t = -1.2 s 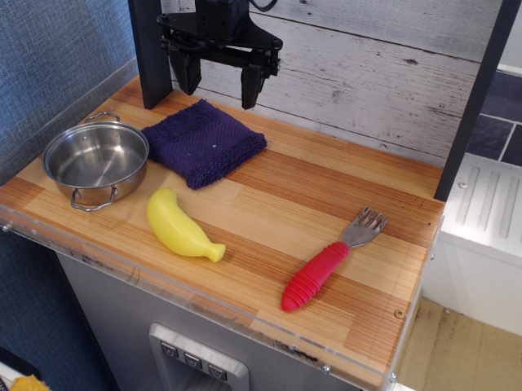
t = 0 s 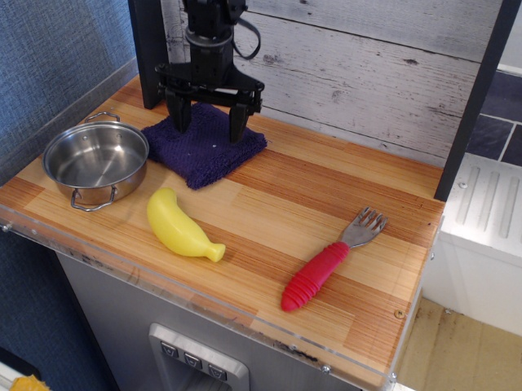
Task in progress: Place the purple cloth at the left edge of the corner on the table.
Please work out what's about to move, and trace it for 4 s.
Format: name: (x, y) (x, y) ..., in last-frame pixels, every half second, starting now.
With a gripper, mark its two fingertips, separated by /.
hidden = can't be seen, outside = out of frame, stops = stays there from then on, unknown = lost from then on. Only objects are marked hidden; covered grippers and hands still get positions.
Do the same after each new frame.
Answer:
purple cloth: (204, 144) (204, 143) (204, 143) (222, 145) (262, 153) (317, 171) (350, 185) (338, 194) (326, 203)
fork with red handle: (333, 259) (333, 259) (333, 259) (333, 259) (333, 259) (336, 261) (339, 263) (341, 265) (343, 266)
black robot gripper: (182, 132)/(235, 143) (184, 143)/(234, 149) (185, 146)/(235, 149) (204, 148)/(254, 151) (246, 155)/(297, 160) (301, 172)/(354, 182) (332, 185)/(387, 198) (318, 185)/(378, 202) (305, 185)/(368, 204)

